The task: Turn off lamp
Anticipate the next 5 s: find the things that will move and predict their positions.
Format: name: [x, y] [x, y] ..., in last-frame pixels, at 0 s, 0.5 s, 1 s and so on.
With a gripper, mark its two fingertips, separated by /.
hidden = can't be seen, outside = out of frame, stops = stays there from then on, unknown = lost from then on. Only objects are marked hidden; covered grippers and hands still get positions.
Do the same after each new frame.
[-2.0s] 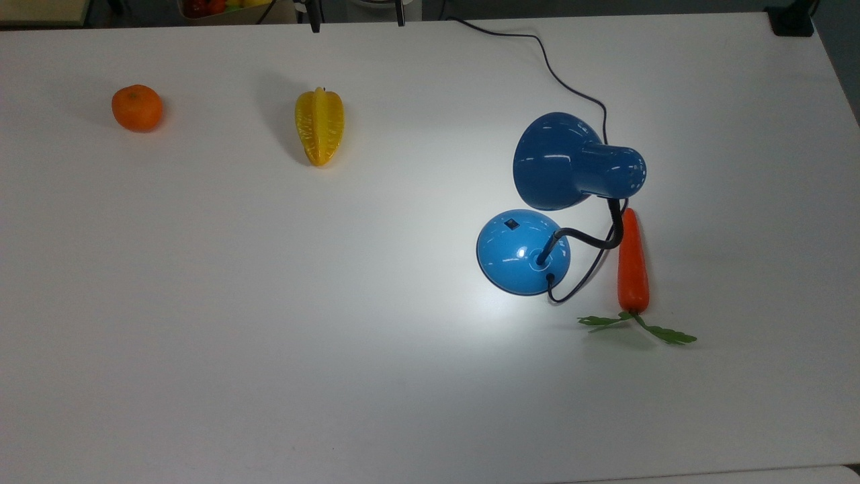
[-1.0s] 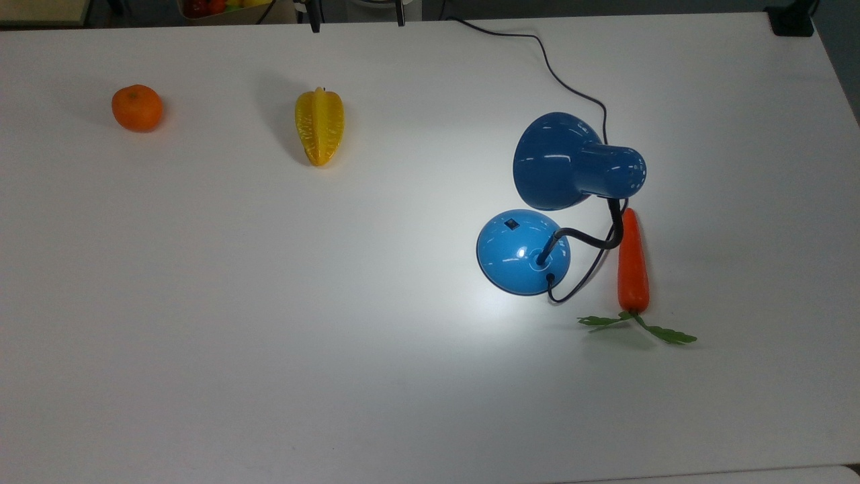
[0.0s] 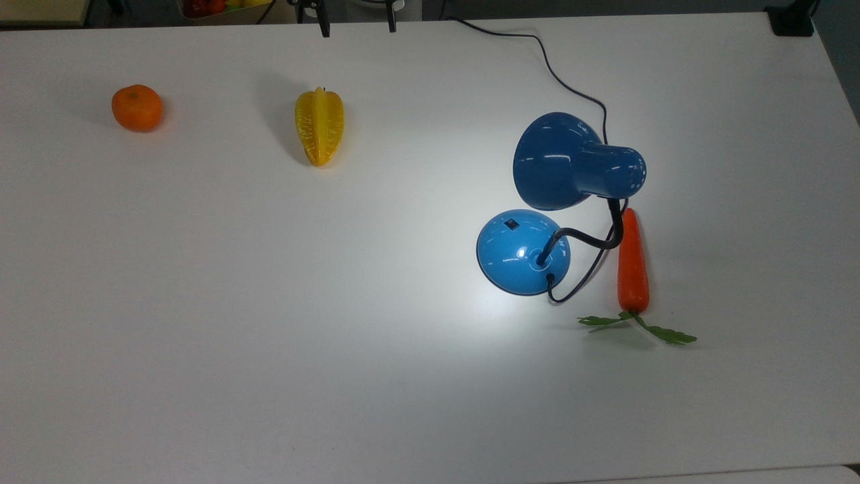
black robot gripper: [325, 35]/[392, 31] [346, 39]/[376, 37] [360, 41]/[366, 41] [367, 45]/[374, 45] [386, 60]/[393, 60] [406, 88]/[413, 88] [417, 123]/[423, 123] [436, 159]/[441, 157] [456, 183]/[463, 183] [477, 199]/[483, 199] [491, 212]/[496, 211]

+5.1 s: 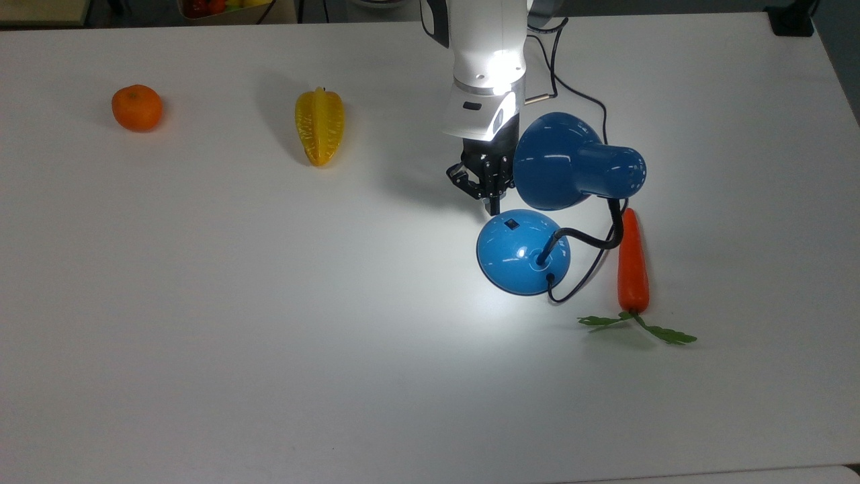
black robot gripper: [492, 214]/[497, 212] [506, 221]/[512, 220] [510, 227]/[516, 226] [512, 229]/[517, 228] [512, 230]/[517, 229] [508, 227]/[513, 225] [506, 226]/[511, 225] [485, 214]/[490, 213] [454, 176]/[461, 174] [406, 119]/[444, 113] [358, 43]/[428, 41]

